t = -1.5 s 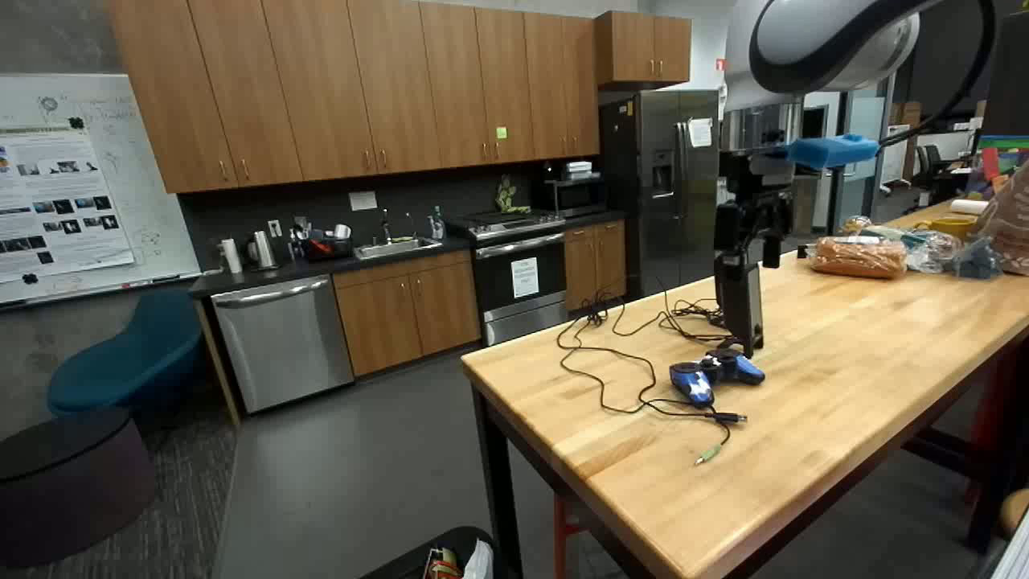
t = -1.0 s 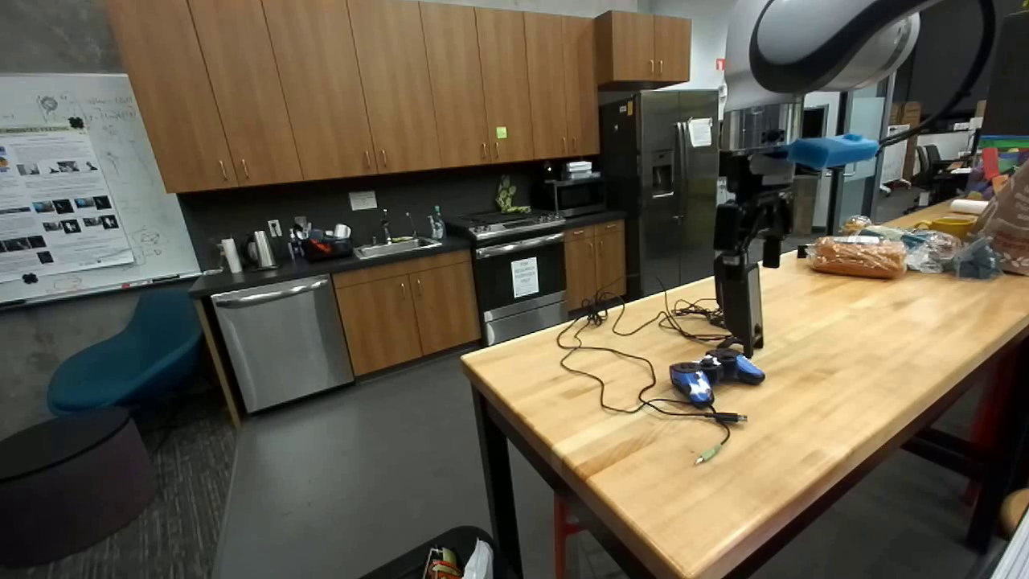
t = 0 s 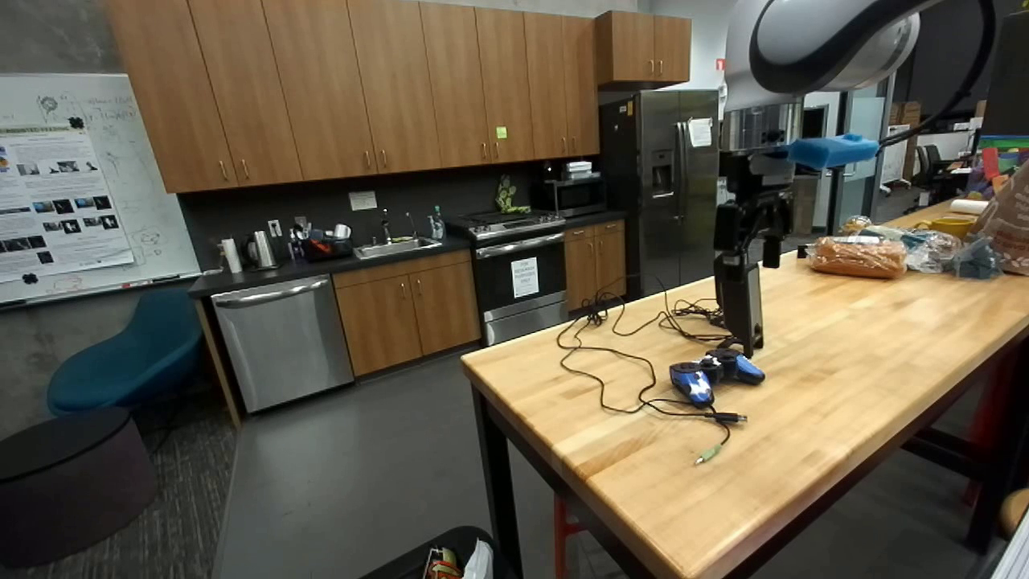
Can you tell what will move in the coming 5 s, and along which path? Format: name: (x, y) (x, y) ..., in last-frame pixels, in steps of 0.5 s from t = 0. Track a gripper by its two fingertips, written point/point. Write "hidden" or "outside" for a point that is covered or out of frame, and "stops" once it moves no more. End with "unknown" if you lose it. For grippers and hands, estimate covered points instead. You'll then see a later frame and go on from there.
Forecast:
gripper: (769, 270)/(737, 283) (769, 270)/(737, 283) (770, 272)/(737, 286) (770, 273)/(737, 286) (765, 281)/(733, 296) (768, 308)/(736, 327) (777, 339)/(751, 364) (772, 357)/(749, 387) (766, 370)/(743, 401) (760, 389)/(728, 420) (754, 400)/(746, 438)

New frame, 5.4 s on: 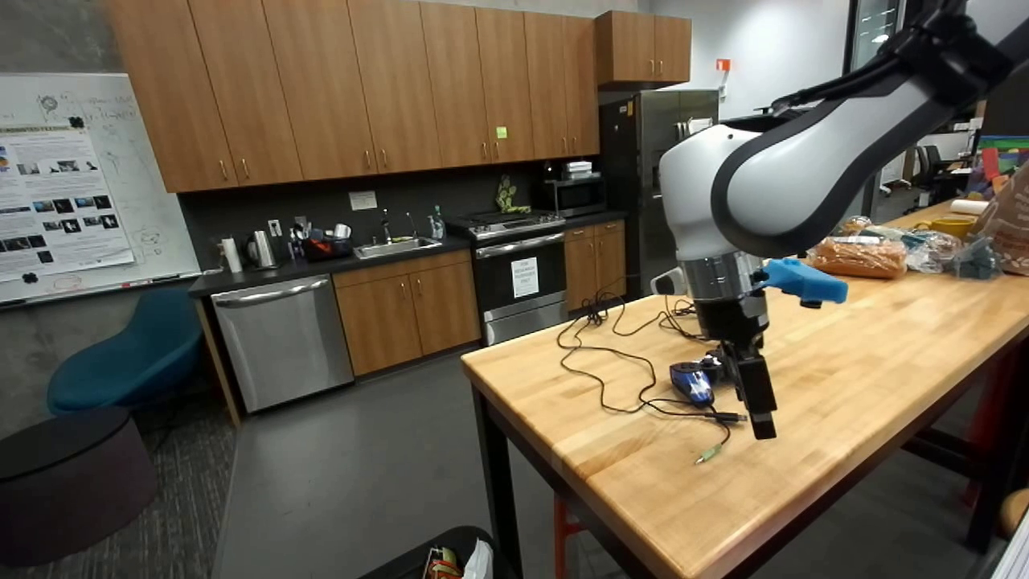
gripper: (748, 402)/(766, 437) (725, 410)/(771, 440) (712, 423)/(777, 445) (711, 424)/(776, 444) (711, 424)/(776, 445) (702, 424)/(766, 446) (706, 432)/(768, 452) (701, 442)/(761, 463) (709, 449)/(741, 461) (722, 457)/(728, 460) (713, 478)/(720, 481)

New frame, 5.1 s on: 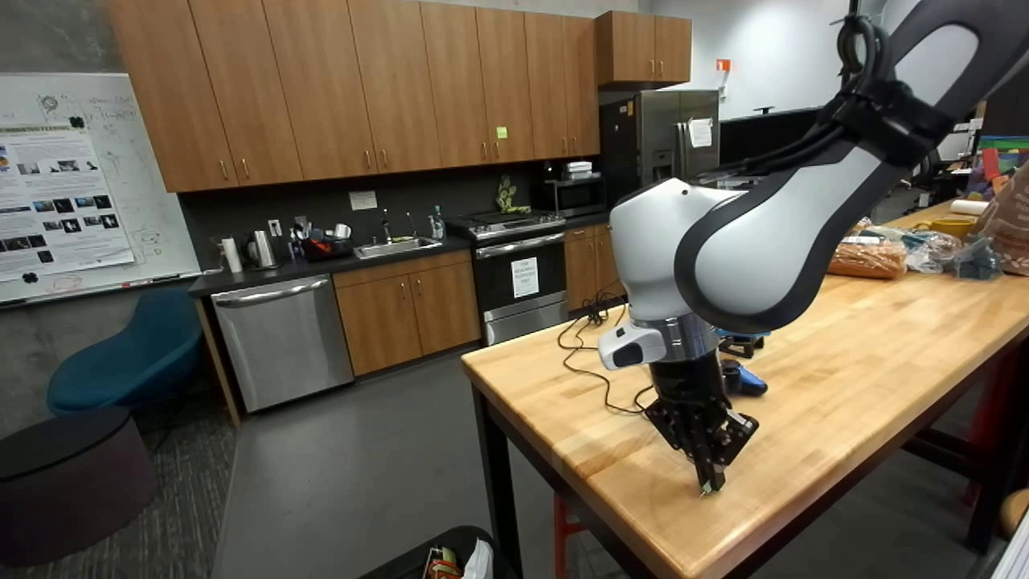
blue and black game controller: (715, 386) (714, 397) (712, 409) (712, 410) (712, 410) (712, 410) (712, 410) (713, 411) (714, 413) stops
gripper: (710, 482)/(718, 484) (688, 491)/(696, 494) (672, 504)/(680, 506) (659, 505)/(693, 514) (638, 451)/(701, 468) (648, 393)/(704, 412) (665, 374)/(715, 393) (684, 378)/(732, 399) (699, 396)/(742, 415) (702, 404)/(743, 422) (708, 406)/(740, 421)

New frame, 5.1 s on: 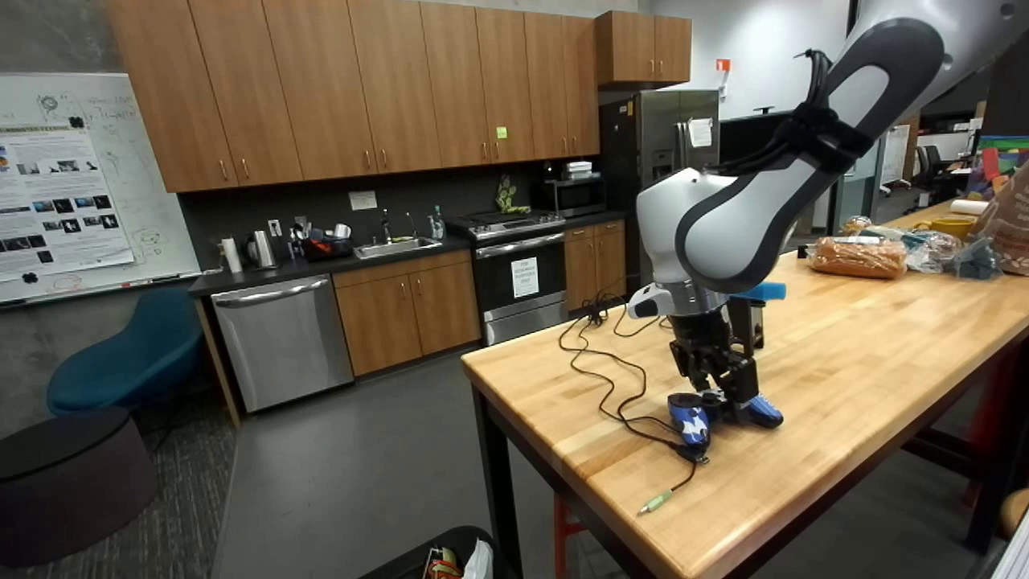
blue and black game controller: (722, 415) (726, 407) (734, 395) (744, 388) (752, 380) (759, 378) (767, 382) (775, 386) stops
gripper: (710, 405)/(741, 420) (713, 402)/(741, 416) (725, 389)/(747, 405) (738, 386)/(755, 405) (748, 377)/(759, 397) (762, 371)/(768, 390) (771, 374)/(775, 393) (780, 380)/(783, 399) (781, 379)/(785, 402) (771, 366)/(775, 394) (739, 355)/(744, 387)

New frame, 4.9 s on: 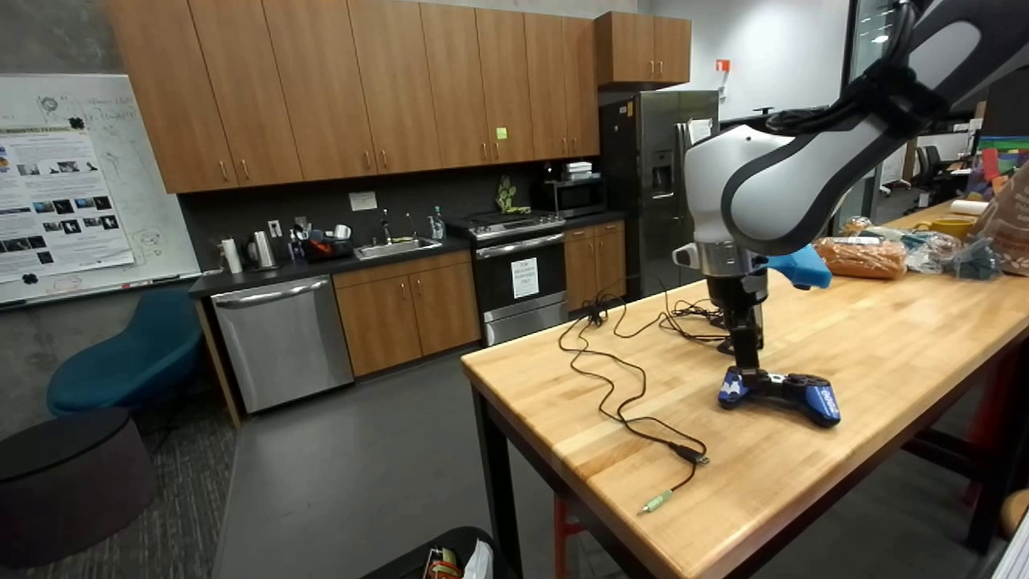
black USB cable: (635, 391) (635, 391) (635, 391) (634, 391) (632, 390) (630, 389) (628, 388) (626, 387) (625, 382) (634, 369) (650, 364)
gripper: (747, 355)/(751, 385) (726, 364)/(734, 400) (721, 391)/(720, 426) (708, 426)/(696, 466) (696, 431)/(681, 465) (688, 444)/(683, 455) (687, 445)/(683, 453) (685, 442)/(680, 450) (681, 428)/(677, 435) (697, 399)/(691, 405) (738, 391)/(732, 398)

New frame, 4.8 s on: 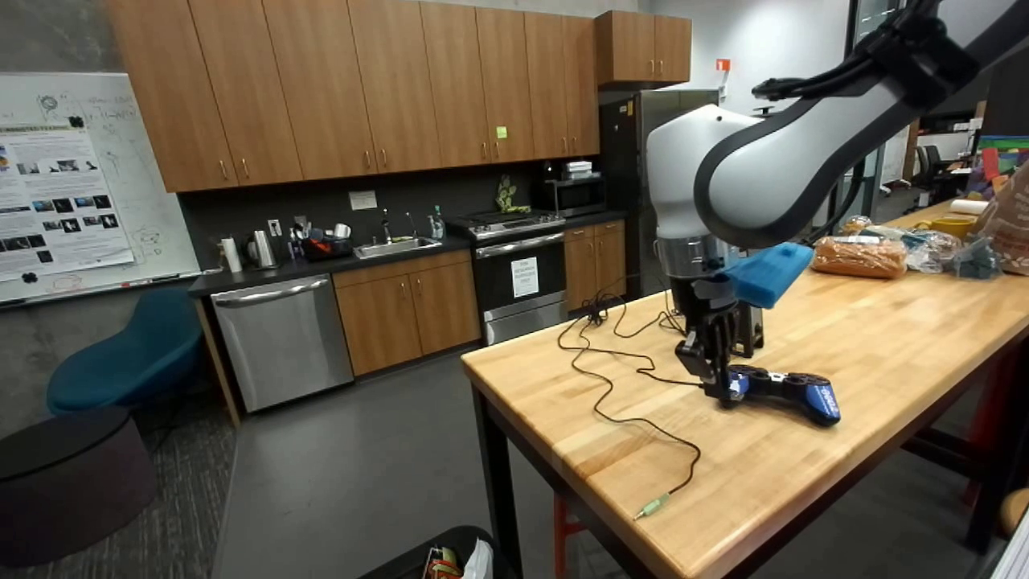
black USB cable: (643, 362) (659, 367) (671, 377) stops
gripper: (720, 390)/(715, 397) (756, 401)/(751, 408) (768, 420)/(764, 428) (773, 424)/(761, 449) (735, 419)/(731, 463) (701, 433)/(725, 476) (683, 451)/(737, 489) (659, 464)/(730, 490) (651, 488)/(719, 506) (670, 493)/(693, 499) (675, 465)/(680, 467)

